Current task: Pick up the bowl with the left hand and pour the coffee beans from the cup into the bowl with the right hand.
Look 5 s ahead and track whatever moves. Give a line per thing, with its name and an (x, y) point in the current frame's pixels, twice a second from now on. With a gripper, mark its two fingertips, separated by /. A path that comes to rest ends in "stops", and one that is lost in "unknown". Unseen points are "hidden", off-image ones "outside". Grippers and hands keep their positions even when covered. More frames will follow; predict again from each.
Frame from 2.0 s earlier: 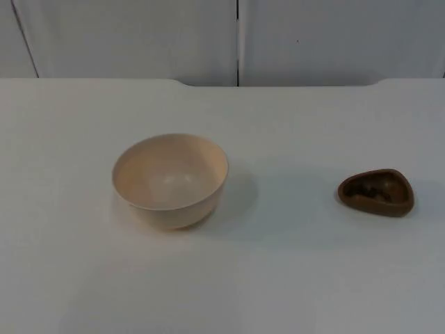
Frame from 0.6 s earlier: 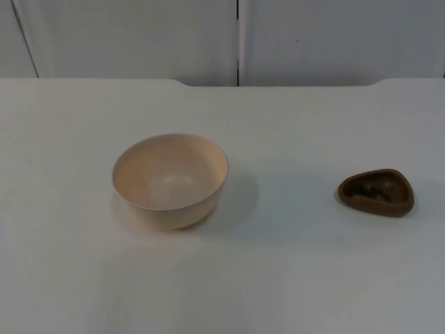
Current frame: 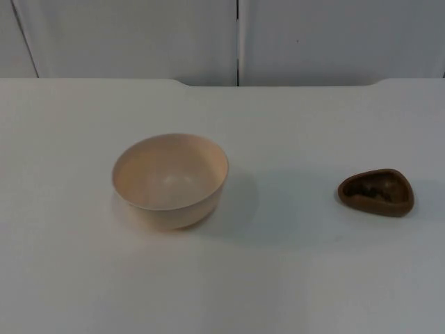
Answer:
robot's left gripper: outside outside outside (1, 48)/(77, 36) (43, 115)/(112, 104) (67, 128)/(131, 117) (84, 154)/(143, 144) (79, 177)/(137, 165) (80, 174)/(137, 163) (78, 175)/(136, 167) (86, 173)/(127, 168)

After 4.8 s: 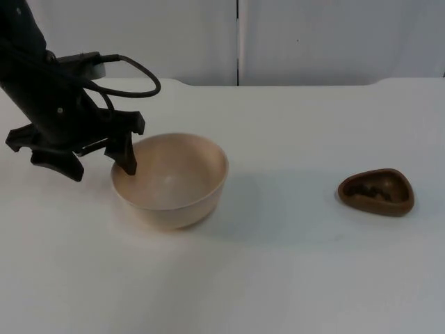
beige bowl: (170, 181) (170, 181) (163, 162) (156, 144) (148, 125) (192, 145) (236, 165) (259, 174) (259, 175) (241, 177) (232, 171)
robot's left gripper: (85, 174)/(128, 168) (90, 172)/(123, 168) (104, 171)/(109, 170) (104, 158)/(105, 158) (93, 119)/(94, 119) (117, 123)/(118, 123) (172, 144)/(173, 144) (202, 152)/(203, 152) (203, 151)/(204, 152) (182, 151)/(183, 152) (177, 141)/(178, 142)

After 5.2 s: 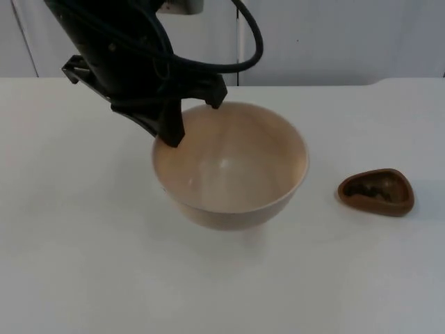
beige bowl: (230, 166) (207, 173) (208, 171) (210, 169) (212, 167) (214, 166) (217, 166) (220, 165) stops
robot's left gripper: (175, 139)/(176, 139) (153, 142)/(154, 142) (154, 138)/(155, 138) (154, 137)/(155, 138) (157, 135)/(158, 136) (159, 135)/(160, 135) (162, 136)/(163, 136) (165, 135)/(166, 136) stops
robot's right gripper: outside outside outside outside outside outside (437, 117)/outside (415, 143)/outside (408, 161)/outside (393, 170)/outside (391, 192)/(440, 188)

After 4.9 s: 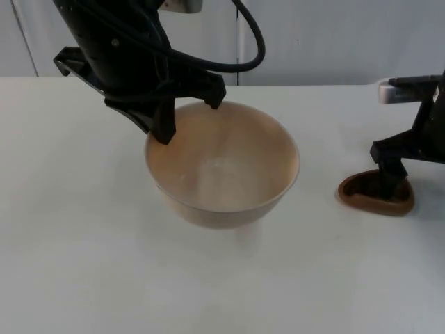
brown wooden cup: (377, 193) (377, 193) (377, 193) (378, 192) (379, 192) (383, 191) (389, 180) (402, 130) (422, 76) (431, 37) (419, 32)
coffee beans: (369, 193) (369, 193) (369, 193) (370, 192) (372, 192) (374, 191) (379, 181) (389, 132) (409, 78) (417, 37) (403, 32)
robot's right gripper: (391, 190)/(442, 186) (392, 190)/(437, 187) (393, 188)/(432, 185) (392, 192)/(426, 190) (394, 190)/(420, 189) (398, 190)/(417, 189) (407, 187)/(417, 186) (425, 119)/(434, 118) outside outside outside

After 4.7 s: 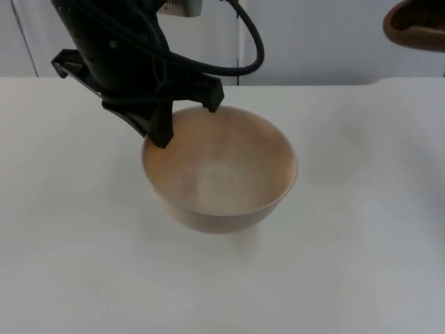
beige bowl: (220, 169) (220, 169) (220, 169) (221, 167) (222, 167) (223, 169) (224, 166) (225, 165) stops
brown wooden cup: (430, 22) (412, 39) (386, 48) (337, 33) (324, 37) (322, 25) (315, 15) (314, 9) (312, 9) (311, 8) (310, 4)
coffee beans: (416, 22) (395, 39) (366, 50) (315, 40) (302, 47) (299, 36) (291, 27) (290, 25) stops
robot's left gripper: (163, 139)/(164, 139) (163, 139)/(164, 139) (164, 138)/(165, 139) (165, 137)/(166, 138) (165, 138)/(166, 138) (166, 140)/(167, 141) (169, 136)/(170, 137) stops
robot's right gripper: outside outside (406, 43)/(414, 41) (355, 20)/(364, 17) (340, 23)/(349, 19) outside outside outside outside outside outside

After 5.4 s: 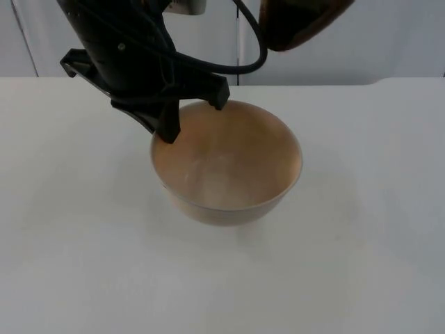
brown wooden cup: (307, 1) (309, 21) (298, 12) (296, 5) (287, 1) (283, 0) (276, 0) (283, 0) (310, 18) (343, 33) (369, 24)
coffee beans: (288, 23) (287, 49) (276, 43) (264, 78) (228, 175) (225, 199) (224, 200) (223, 200) (219, 198) (215, 197) (215, 197)
robot's right gripper: outside outside outside outside outside outside outside outside outside (354, 20)/(362, 14) (396, 13)/(404, 11)

